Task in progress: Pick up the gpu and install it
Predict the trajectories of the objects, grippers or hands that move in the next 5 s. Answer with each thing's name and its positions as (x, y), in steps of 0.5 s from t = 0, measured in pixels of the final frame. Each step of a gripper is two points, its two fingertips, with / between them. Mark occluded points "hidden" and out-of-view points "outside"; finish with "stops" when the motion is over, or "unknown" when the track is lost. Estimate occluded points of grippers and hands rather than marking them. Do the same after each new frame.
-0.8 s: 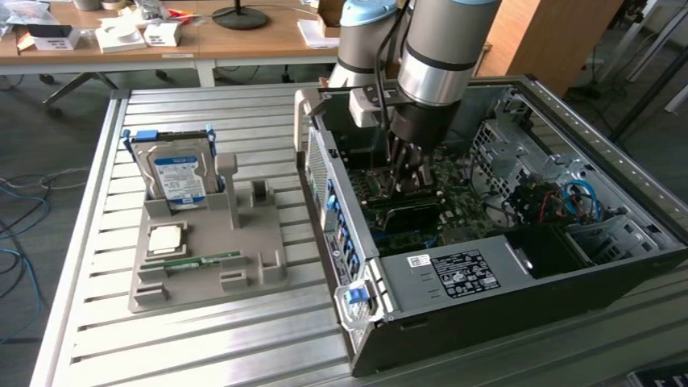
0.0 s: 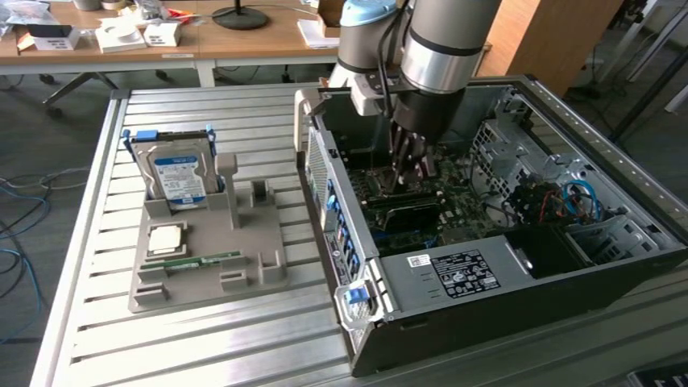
gripper: (399, 189)/(400, 189) (401, 184)/(401, 184) (402, 179)/(402, 180) (403, 176)/(403, 176) (404, 172)/(404, 172) (405, 169)/(405, 169) (406, 166)/(406, 166) (407, 163)/(407, 163) (407, 163)/(407, 163) (412, 162)/(412, 162) (417, 161)/(417, 161)

